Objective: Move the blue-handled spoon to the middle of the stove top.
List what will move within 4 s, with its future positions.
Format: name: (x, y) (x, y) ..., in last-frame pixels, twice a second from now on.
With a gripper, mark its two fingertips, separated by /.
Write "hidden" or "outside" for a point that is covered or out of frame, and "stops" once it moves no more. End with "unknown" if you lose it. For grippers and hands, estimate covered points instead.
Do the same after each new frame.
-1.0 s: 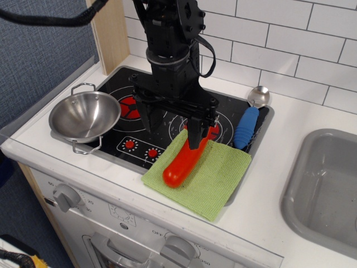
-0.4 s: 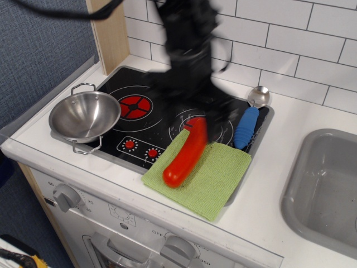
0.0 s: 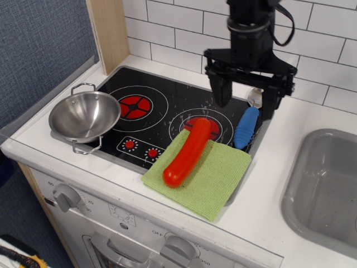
blue-handled spoon: (250, 117) (250, 117) (250, 117) (254, 110) (267, 76) (196, 76) (175, 99) (163, 112) (166, 112)
black robot gripper: (222, 107)/(267, 119) (227, 119)/(266, 130) (231, 127)/(262, 135) (239, 119)/(261, 126) (252, 82)/(274, 86) (183, 79)/(202, 85) (161, 102)/(180, 109) (146, 115)/(170, 123) (143, 105)/(179, 117)

